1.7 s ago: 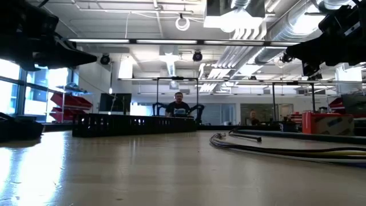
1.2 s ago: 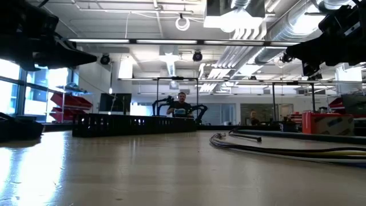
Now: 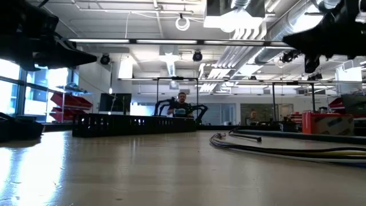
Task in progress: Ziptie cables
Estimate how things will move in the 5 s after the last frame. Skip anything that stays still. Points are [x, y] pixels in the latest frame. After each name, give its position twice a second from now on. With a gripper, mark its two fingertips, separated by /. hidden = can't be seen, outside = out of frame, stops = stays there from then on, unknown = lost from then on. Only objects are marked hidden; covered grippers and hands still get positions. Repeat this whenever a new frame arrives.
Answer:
long black plastic strip: [304, 136] [304, 136] [304, 136] [304, 136] [304, 136] [303, 136] [301, 136] [299, 136] [260, 117] [213, 93] [165, 69]
robot's right gripper: [283, 38]/[283, 38] [280, 11]/[280, 11] [244, 42]/[246, 44] [272, 83]/[278, 88] [293, 119]/[308, 118] [287, 125]/[300, 122] [293, 143]/[308, 139] [297, 143]/[307, 141] [292, 128]/[300, 128] [264, 86]/[267, 91] [215, 58]/[203, 67]

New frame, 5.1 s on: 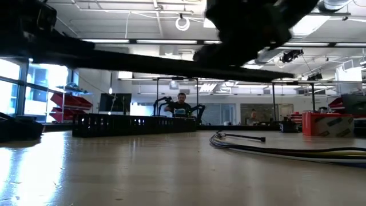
long black plastic strip: [156, 65] [93, 87] [70, 119] [74, 136] stops
robot's left gripper: [95, 46]/[95, 46] [95, 44]/[95, 44] [95, 45]/[95, 45] [96, 45]/[96, 45] [96, 46]/[96, 46] [95, 49]/[95, 49] [95, 53]/[95, 53] [100, 59]/[100, 59] stops
robot's right gripper: [200, 64]/[186, 71] [117, 85]/[98, 86] [75, 117]/[57, 110] [64, 114]/[44, 108] [117, 81]/[93, 85] [193, 58]/[177, 70] [223, 92]/[221, 93] [222, 128]/[219, 128] [216, 129]/[213, 129] [229, 130]/[216, 128] [238, 141]/[225, 138]

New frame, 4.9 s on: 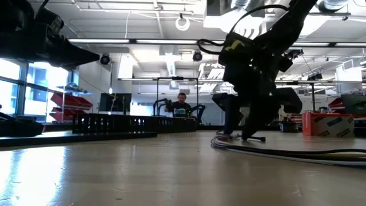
bundle of multicoloured wires: [280, 154] [253, 145] [225, 136] [197, 127] [182, 120] [168, 101] [157, 64] [164, 50] [185, 70] [207, 89] [220, 124]
robot's left gripper: [100, 59]/[100, 59] [100, 59]/[100, 59] [104, 36]/[104, 34] [142, 41]/[142, 34] [181, 51]/[192, 56] [166, 63]/[176, 69] [159, 66]/[166, 69] [161, 74]/[165, 75] [164, 86]/[164, 86] [167, 89]/[167, 89] [183, 138]/[183, 138]
robot's right gripper: [241, 138]/[227, 136] [230, 141]/[228, 141] [178, 63]/[178, 63] [185, 49]/[185, 49] [192, 46]/[192, 46] [201, 30]/[201, 30] outside outside [270, 41]/[270, 41] [303, 111]/[303, 111] [325, 130]/[325, 130]

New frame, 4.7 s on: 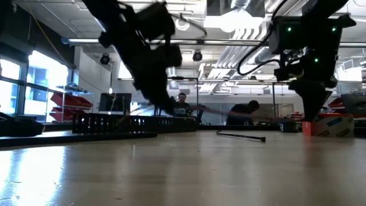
bundle of multicoloured wires: [213, 112] [225, 132] stops
black zip tie: [241, 136] [241, 136] [241, 136] [241, 136] [241, 136] [241, 136] [241, 136] [241, 136] [239, 136] [234, 136] [233, 136]
robot's left gripper: [172, 116]/[172, 116] [179, 138]/[180, 138] [161, 123]/[162, 123] [174, 106]/[176, 105] [186, 107]/[187, 107] [197, 97]/[198, 96] [232, 104]/[233, 106] [230, 108]/[231, 110] [234, 109]/[235, 110] [226, 122]/[223, 125] [222, 132]/[220, 132]
robot's right gripper: [311, 121]/[311, 121] [326, 137]/[326, 137] [317, 135]/[316, 129] [268, 105]/[262, 107] [261, 138]/[261, 136] [261, 141]/[261, 141] [269, 134]/[269, 134] [283, 127]/[279, 124] [273, 146]/[266, 142] [264, 141]/[254, 137] [251, 137]/[241, 130]

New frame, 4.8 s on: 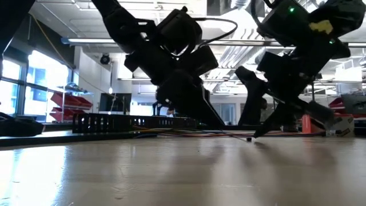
black zip tie: [234, 136] [231, 136] [233, 130] [237, 122] [241, 114] [246, 109] [242, 113] [239, 113] [240, 116] [242, 116] [245, 117]
robot's left gripper: [223, 128]/[222, 129] [221, 133]/[220, 134] [221, 128]/[220, 129] [215, 116]/[215, 120] [230, 104]/[233, 106] [248, 107]/[253, 110] [245, 109]/[249, 111] [241, 107]/[245, 109] [238, 107]/[242, 110] [248, 101]/[252, 103] [254, 102]/[254, 102]
robot's right gripper: [252, 135]/[240, 126] [243, 144]/[237, 141] [234, 151]/[234, 151] [238, 125]/[238, 125] [240, 94]/[240, 94] [239, 88]/[239, 88] [241, 93]/[241, 93] [241, 93]/[241, 93] [244, 100]/[244, 100] [245, 101]/[245, 101] [260, 98]/[260, 98]

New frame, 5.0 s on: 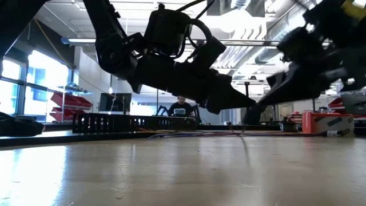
black zip tie: [245, 117] [246, 118] [246, 120] [246, 121] [245, 121] [240, 119] [228, 114] [222, 112] [221, 110] stops
robot's left gripper: [254, 102]/[254, 102] [255, 107]/[255, 107] [258, 102]/[258, 102] [255, 105]/[255, 105] [254, 106]/[254, 106] [252, 104]/[252, 104] [234, 92]/[234, 92] [222, 96]/[222, 96] [218, 89]/[218, 89] stops
robot's right gripper: [260, 102]/[260, 102] [238, 68]/[238, 68] [241, 76]/[241, 76] [243, 105]/[243, 105] [236, 129]/[239, 131] [233, 134]/[233, 134] [214, 109]/[214, 109] [213, 105]/[213, 105] [216, 93]/[216, 93] [232, 100]/[233, 100] [234, 131]/[238, 132]

